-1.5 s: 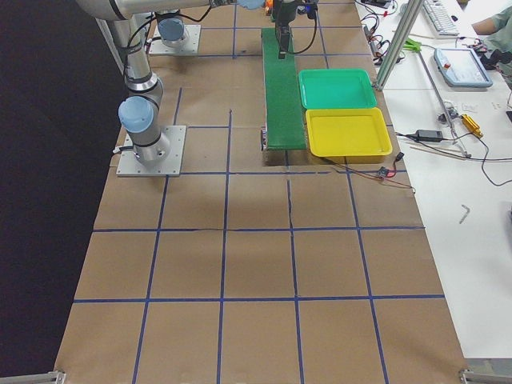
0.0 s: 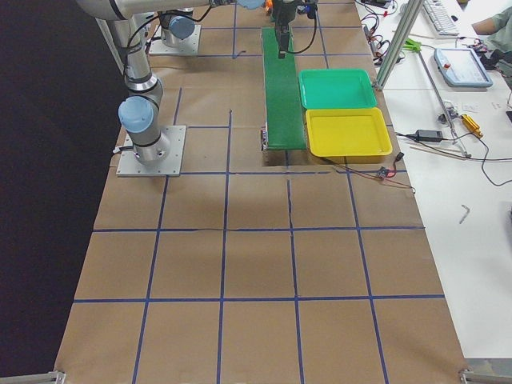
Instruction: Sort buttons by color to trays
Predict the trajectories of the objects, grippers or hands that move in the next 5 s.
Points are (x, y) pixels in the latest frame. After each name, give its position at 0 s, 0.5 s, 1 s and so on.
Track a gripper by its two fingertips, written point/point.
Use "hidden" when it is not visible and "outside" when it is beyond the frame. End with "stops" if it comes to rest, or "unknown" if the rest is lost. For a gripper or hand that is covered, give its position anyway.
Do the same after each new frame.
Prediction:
robot's left gripper: (272, 6)/(276, 13) (272, 10)/(276, 19) (273, 13)/(278, 21) (273, 14)/(278, 23) (271, 17)/(276, 25) (270, 20)/(274, 26) (273, 19)/(275, 24) (278, 13)/(279, 17) (280, 9)/(280, 13) (280, 16)/(276, 18) (281, 32)/(275, 33)
robot's right gripper: (280, 42)/(281, 58) (280, 42)/(281, 58) (280, 42)/(282, 58) (280, 42)/(282, 58) (280, 42)/(282, 58) (280, 42)/(282, 58) (280, 42)/(282, 58) (280, 42)/(282, 58) (280, 43)/(283, 59) (274, 50)/(289, 63) (267, 63)/(289, 71)

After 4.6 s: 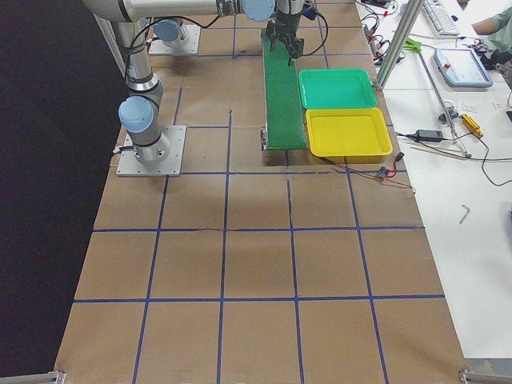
green push button: hidden hidden hidden hidden hidden (280, 62) (280, 66) (281, 72) (282, 79) (286, 86) (296, 88)
robot's left gripper: (281, 17)/(276, 20) (281, 34)/(275, 35) (286, 43)/(278, 44) (290, 31)/(274, 34) (289, 6)/(275, 13) outside/(273, 7) (269, 4)/(270, 14) (265, 11)/(267, 20) (266, 16)/(267, 21) (269, 11)/(268, 15) (277, 11)/(274, 15)
robot's right gripper: (273, 52)/(290, 65) (266, 65)/(289, 71) (266, 72)/(288, 75) (266, 70)/(289, 73) (263, 67)/(285, 70) (271, 68)/(293, 69) (274, 66)/(294, 64) (275, 73)/(295, 71) (273, 82)/(292, 80) (278, 90)/(293, 89) (288, 91)/(297, 90)

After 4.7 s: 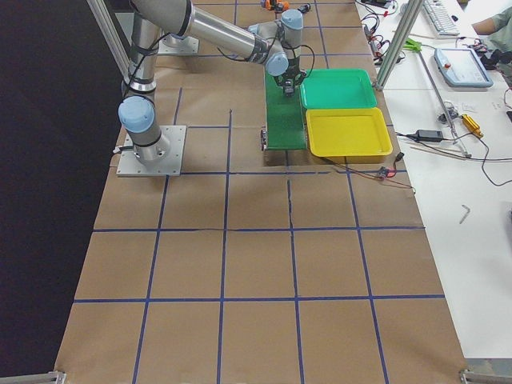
green push button: (288, 89) (303, 87) (318, 85) (327, 84) (325, 87) stops
yellow push button: (279, 8) (278, 15) (277, 22) (277, 31) (277, 42) (278, 52) (278, 59) (278, 65) (278, 72) (281, 79) (289, 86)
robot's left gripper: (273, 9)/(271, 13) (279, 17)/(275, 20) (279, 31)/(273, 33) (281, 32)/(272, 34) (285, 13)/(271, 18) (280, 1)/(269, 7) outside/(271, 5) outside/(279, 6) (280, 4)/(280, 12) (278, 8)/(278, 15) (278, 10)/(277, 15)
robot's right gripper: (284, 92)/(293, 92) (297, 84)/(305, 83) (319, 80)/(328, 78) (323, 88)/(332, 85) (315, 83)/(334, 78) (296, 68)/(316, 66) (282, 62)/(303, 62) (274, 57)/(294, 58) (273, 68)/(291, 67) (273, 79)/(292, 78) (279, 90)/(290, 89)

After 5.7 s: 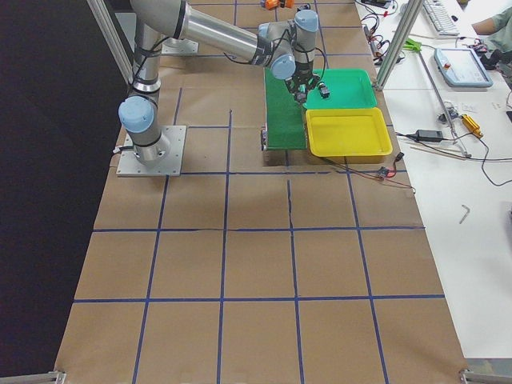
yellow push button: (301, 95) (328, 114) (326, 125) (325, 132) stops
orange cylinder: (287, 3) (290, 12) (285, 23) (281, 34) (280, 43) (279, 52) (279, 59) (279, 64) (279, 70) (280, 77) (281, 84)
robot's left gripper: (284, 6)/(281, 11) (290, 15)/(282, 18) (287, 30)/(278, 30) (283, 38)/(273, 38) (287, 32)/(270, 33) (286, 13)/(271, 15) (287, 4)/(273, 7) outside/(284, 6) outside/(293, 5) outside/(301, 6) (300, 2)/(304, 11)
robot's right gripper: (297, 99)/(306, 98) (323, 115)/(333, 114) (324, 129)/(335, 128) (317, 114)/(338, 113) (291, 79)/(313, 80) (269, 68)/(291, 70) (267, 67)/(288, 69) (269, 67)/(290, 68) (262, 61)/(284, 61) stops

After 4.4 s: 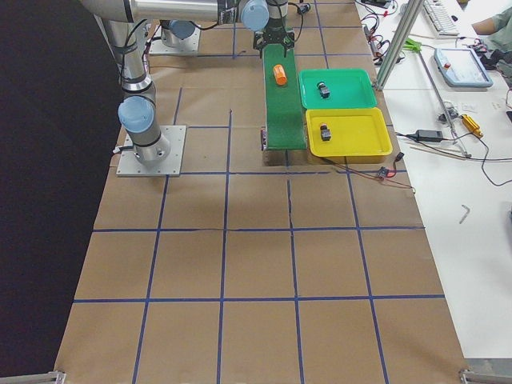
green push button: (304, 9) (304, 9) (304, 9) (302, 10) (300, 11) (297, 12) (291, 25) (286, 38) (280, 52) (279, 59) (279, 65)
orange cylinder: (280, 75) (281, 83) (281, 90) (282, 98) (283, 106) (283, 115) (284, 124) (285, 134) (286, 144) (286, 156) (287, 169)
robot's left gripper: outside/(300, 6) (299, 1)/(304, 10) (300, 7)/(304, 15) (303, 8)/(304, 12) (305, 3)/(304, 7) (300, 13)/(295, 17) (289, 32)/(282, 34) (280, 47)/(272, 47) (287, 37)/(270, 38) (286, 13)/(270, 16) (282, 7)/(267, 7)

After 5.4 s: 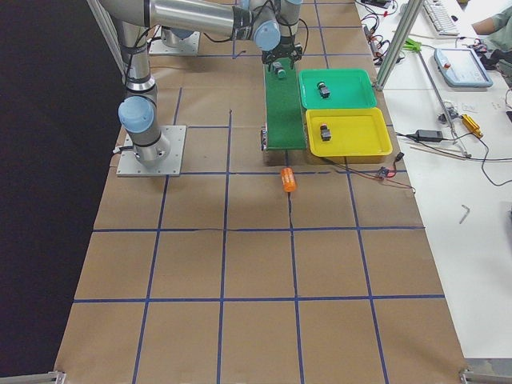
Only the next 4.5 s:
green push button: (279, 70) (280, 78) (281, 85) (281, 92) (282, 100) (285, 106) (294, 109) (317, 98) (332, 87) (338, 78)
robot's left gripper: (280, 4)/(265, 2) (281, 4)/(267, 1) (278, 6)/(265, 3) (276, 10)/(263, 6) (276, 12)/(263, 9) (277, 14)/(264, 11) (277, 15)/(268, 13) stops
robot's right gripper: (269, 71)/(290, 68) (274, 74)/(294, 73) (275, 75)/(294, 74) (273, 86)/(292, 85) (273, 100)/(292, 99) (277, 106)/(291, 105) (288, 109)/(297, 108) (313, 95)/(322, 93) (332, 84)/(340, 81) (333, 78)/(341, 75)

